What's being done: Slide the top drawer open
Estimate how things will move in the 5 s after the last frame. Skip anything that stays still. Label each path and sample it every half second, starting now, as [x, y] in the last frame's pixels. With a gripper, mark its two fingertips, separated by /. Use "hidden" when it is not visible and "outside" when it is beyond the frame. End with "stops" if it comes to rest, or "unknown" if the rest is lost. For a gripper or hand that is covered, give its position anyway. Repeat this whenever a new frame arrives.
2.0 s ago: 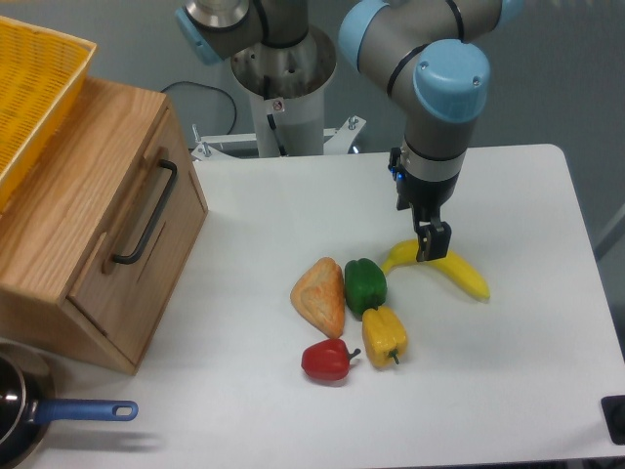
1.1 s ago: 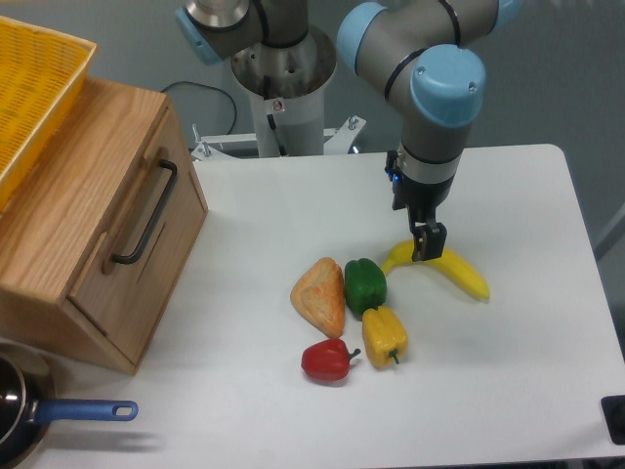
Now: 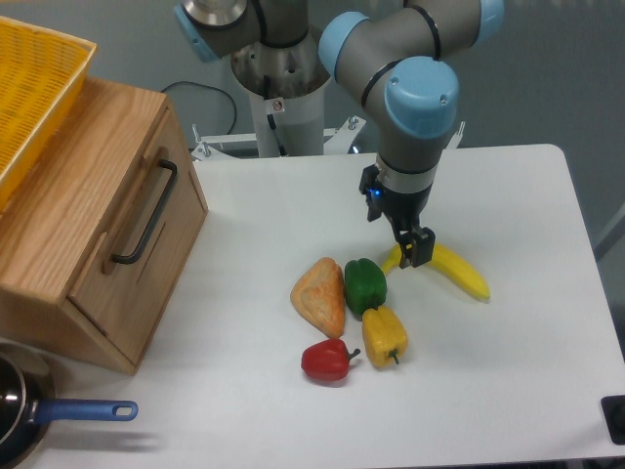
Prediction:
gripper: [402, 263]/[371, 220] [390, 265]/[356, 224] [373, 260]/[335, 222] [343, 250]/[298, 218] [292, 251]/[240, 223] [254, 252]/[202, 223] [241, 250]/[188, 218] [225, 247]/[172, 214] [209, 243]/[155, 211] [209, 242]/[154, 212] [203, 240]/[147, 212]

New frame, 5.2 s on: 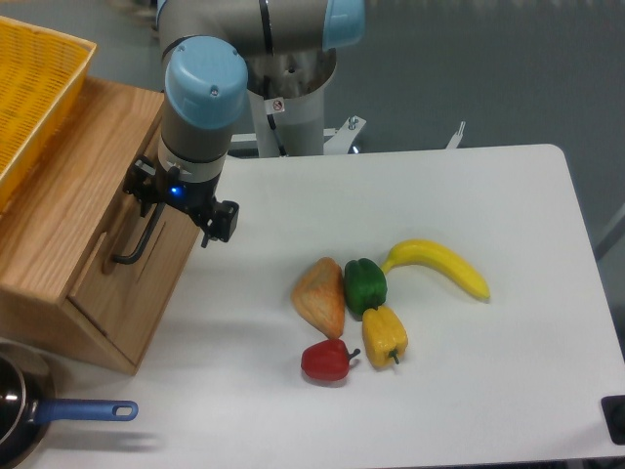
wooden drawer with black handle: [62, 210] [62, 210] [62, 210] [65, 211] [72, 213] [84, 216] [104, 222] [125, 228] [145, 233] [159, 237] [171, 241]
gripper: [203, 241]/[148, 213] [201, 242]/[146, 213] [200, 243]/[145, 215] [205, 246]/[151, 218] [213, 249]/[158, 222] [226, 251]/[171, 224] [250, 254]/[195, 227] [269, 257]/[215, 229] [296, 257]/[243, 229] [312, 255]/[259, 228] [323, 254]/[270, 227]

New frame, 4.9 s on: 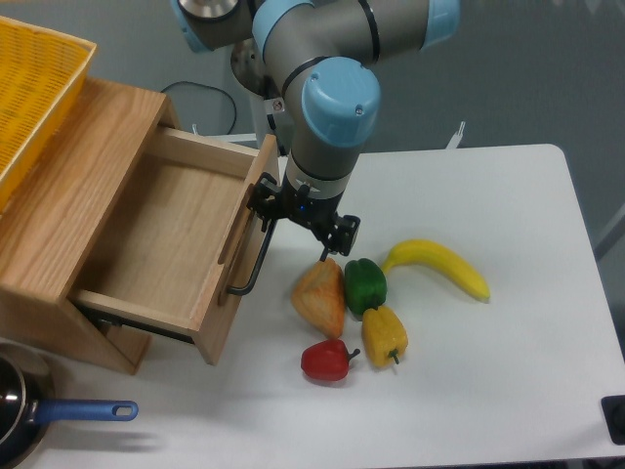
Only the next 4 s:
wooden drawer with black handle: [170, 240] [176, 242] [183, 244] stops
gripper: [322, 254]/[269, 227] [329, 252]/[275, 226] [337, 252]/[283, 226] [343, 252]/[289, 226] [335, 248]/[281, 221] [346, 234]/[289, 208] [380, 223]/[326, 193] [425, 216]/[380, 177] [426, 227]/[389, 183]

